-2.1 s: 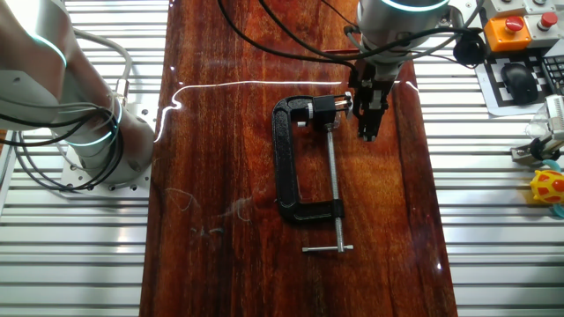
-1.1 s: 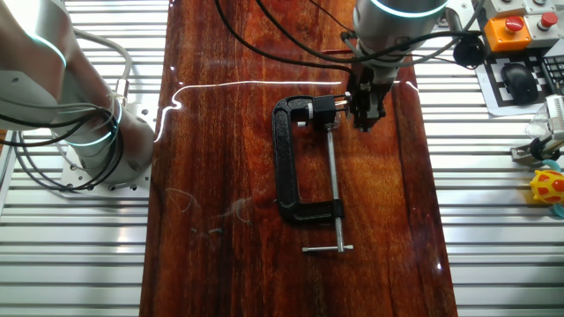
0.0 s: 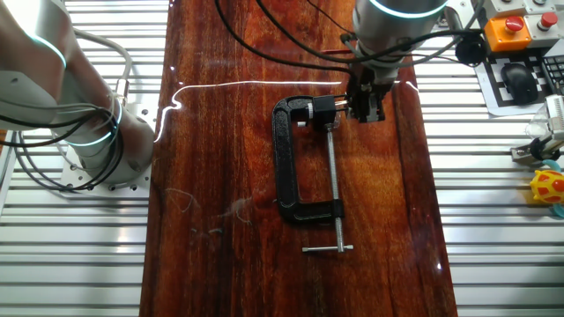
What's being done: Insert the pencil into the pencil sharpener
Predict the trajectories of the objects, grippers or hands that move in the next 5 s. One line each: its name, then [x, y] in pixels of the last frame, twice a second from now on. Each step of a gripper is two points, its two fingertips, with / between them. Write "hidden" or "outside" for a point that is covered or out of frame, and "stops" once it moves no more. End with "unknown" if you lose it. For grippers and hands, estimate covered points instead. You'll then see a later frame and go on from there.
gripper: [356, 116]/[356, 116] [380, 117]/[380, 117] [382, 115]/[382, 115] [384, 115]/[384, 115] [383, 101]/[383, 101] [380, 84]/[380, 84] [378, 84]/[378, 84] [380, 73]/[381, 75] [381, 60]/[382, 68] [382, 63]/[382, 64] [378, 59]/[378, 59]

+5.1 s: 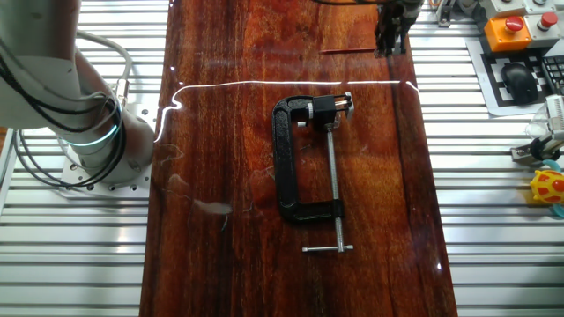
gripper: [378, 57]/[378, 57] [378, 56]/[378, 56] [378, 55]/[378, 55] [377, 51]/[378, 53] [377, 45]/[378, 52] [376, 46]/[377, 52] [373, 48]/[373, 55] [369, 49]/[370, 55] stops

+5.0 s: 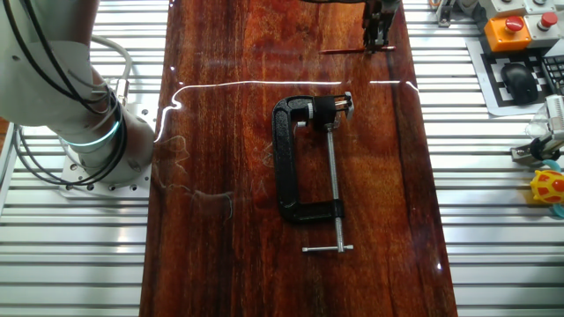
red pencil: [357, 50] [358, 49] [362, 50] [365, 50] [369, 49] [372, 47] [376, 51] [379, 59] [377, 62] stops
gripper: [367, 48]/[368, 55] [368, 51]/[368, 52] [369, 50]/[369, 51] [377, 51]/[378, 53] [378, 51]/[379, 52] [376, 47]/[376, 49] [383, 52]/[383, 54] [385, 62]/[385, 64] [385, 62]/[385, 64] [384, 62]/[384, 64] [387, 67]/[388, 69]

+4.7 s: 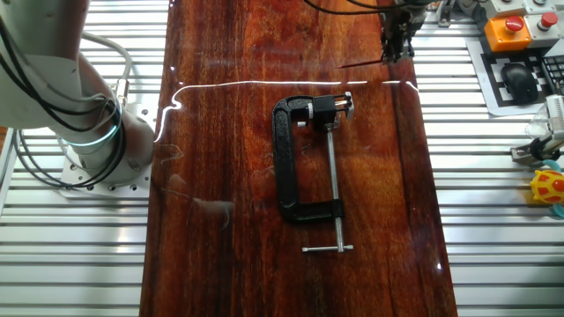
red pencil: [375, 62] [378, 68] [381, 74] [384, 79] [389, 79] [392, 80] [392, 80] [393, 85] [394, 93] [394, 97] [393, 98]
gripper: [385, 62]/[385, 64] [391, 72]/[392, 73] [391, 78]/[392, 80] [393, 78]/[393, 80] [399, 79]/[399, 81] [401, 79]/[402, 81] [401, 79]/[402, 81] [403, 86]/[404, 88] [404, 93]/[405, 95] stops

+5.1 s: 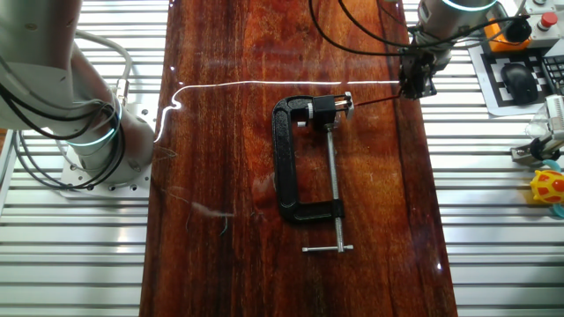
red pencil: [392, 98] [390, 99] [389, 100] [388, 101] [386, 102] [382, 103] [378, 104] [373, 105] [367, 105] [364, 106] [361, 106]
gripper: [401, 97]/[402, 99] [400, 98]/[400, 100] [399, 99]/[400, 101] [398, 100]/[398, 102] [394, 101]/[395, 103] [392, 102]/[392, 104] [389, 103]/[390, 104] [382, 104]/[383, 106] [377, 105]/[377, 107] [373, 105]/[373, 107] [371, 105]/[372, 107]

